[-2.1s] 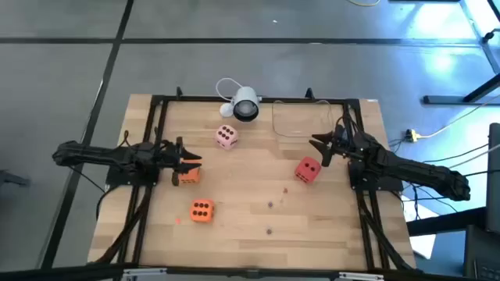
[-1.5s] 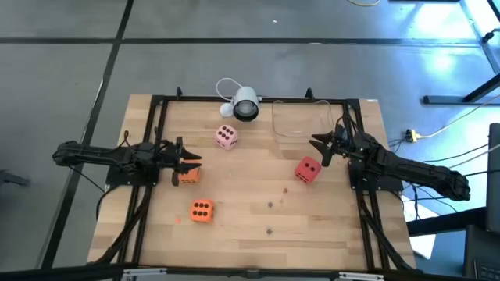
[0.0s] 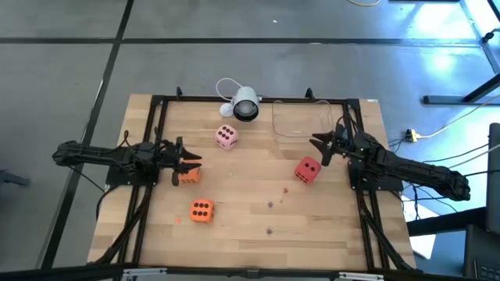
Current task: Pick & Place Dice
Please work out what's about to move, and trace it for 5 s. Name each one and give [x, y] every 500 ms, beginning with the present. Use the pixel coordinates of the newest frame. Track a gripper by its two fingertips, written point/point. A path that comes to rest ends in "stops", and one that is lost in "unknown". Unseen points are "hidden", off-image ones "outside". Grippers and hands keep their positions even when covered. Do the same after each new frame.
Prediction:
robot's left gripper: [201, 160]/[201, 165] [201, 160]/[201, 165] [202, 159]/[201, 165] [201, 152]/[201, 155] [199, 144]/[199, 148] [194, 144]/[196, 149] [194, 142]/[196, 148] [194, 141]/[196, 148] [192, 143]/[194, 150] stops
robot's right gripper: [310, 139]/[312, 134] [311, 133]/[313, 130] [313, 129]/[314, 128] [316, 124]/[317, 122] [308, 124]/[310, 118] [280, 141]/[281, 133] [279, 165]/[277, 151] [282, 180]/[279, 167] [288, 194]/[284, 182] [289, 197]/[285, 185] [286, 198]/[287, 187]

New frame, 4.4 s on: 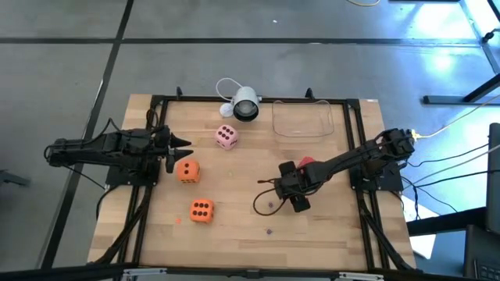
robot's right gripper: [289, 196]/[285, 184] [287, 197]/[287, 186] [285, 197]/[287, 188] [284, 194]/[286, 185] [284, 195]/[287, 187] [287, 196]/[289, 188] [287, 195]/[288, 189] [287, 195]/[288, 189] [288, 194]/[288, 192] [283, 195]/[284, 193] [270, 187]/[271, 184]

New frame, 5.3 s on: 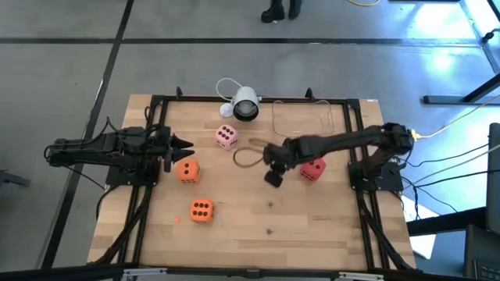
robot's right gripper: [273, 165]/[274, 163] [295, 132]/[296, 131] [306, 125]/[307, 124] [312, 128]/[314, 127] [317, 130]/[318, 128] [316, 131]/[320, 128] [314, 133]/[324, 125] [311, 126]/[319, 120] [321, 133]/[329, 125] [314, 157]/[321, 149] [310, 179]/[315, 168]

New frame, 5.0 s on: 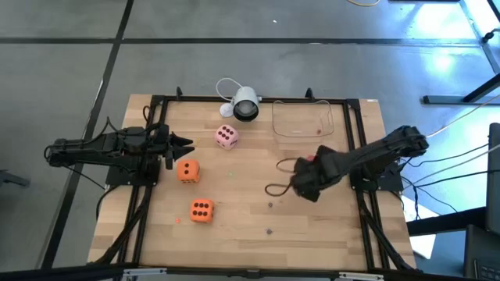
large red die: [312, 168] [312, 167] [312, 166] [312, 165] [312, 165] [312, 163] [310, 151] [309, 139] [309, 129] [311, 125] [312, 120]
robot's right gripper: [310, 179]/[315, 168] [306, 181]/[312, 171] [307, 180]/[315, 166] [307, 171]/[314, 159] [308, 170]/[313, 163] [309, 173]/[313, 167] [305, 177]/[309, 172] [302, 160]/[306, 154] [301, 120]/[305, 115] [316, 106]/[318, 102] [313, 117]/[314, 112]

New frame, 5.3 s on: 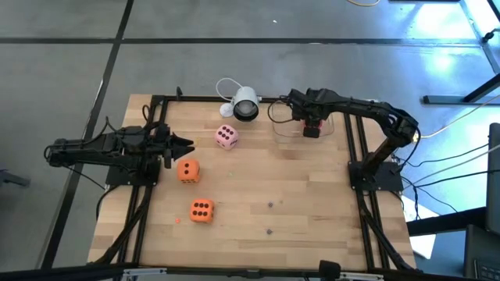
robot's left gripper: [195, 144]/[197, 149] [195, 144]/[197, 149] [195, 144]/[197, 149] [195, 144]/[197, 149] [195, 144]/[197, 149] [195, 146]/[197, 152] [195, 145]/[197, 151] [191, 147]/[194, 152] [190, 158]/[193, 161] stops
robot's right gripper: [312, 118]/[313, 114] [314, 116]/[315, 112] [314, 116]/[315, 112] [316, 120]/[318, 114] [315, 125]/[322, 111] [291, 122]/[300, 112] [281, 159]/[287, 148] [277, 182]/[283, 172] [276, 198]/[282, 189] [271, 211]/[277, 202] [274, 204]/[281, 196]

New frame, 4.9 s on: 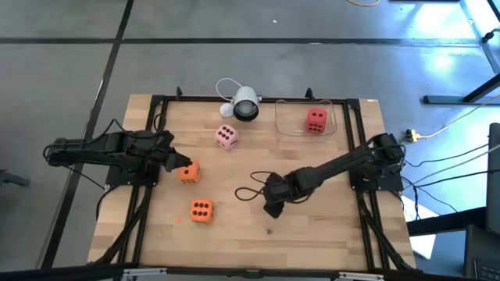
robot's right gripper: [274, 203]/[280, 194] [267, 207]/[274, 199] [269, 204]/[275, 196] [270, 208]/[276, 200] [271, 206]/[273, 202] [271, 205]/[272, 203] [277, 207]/[279, 205] [287, 189]/[288, 187] [296, 156]/[298, 154] [302, 134]/[304, 132] [307, 121]/[309, 119]

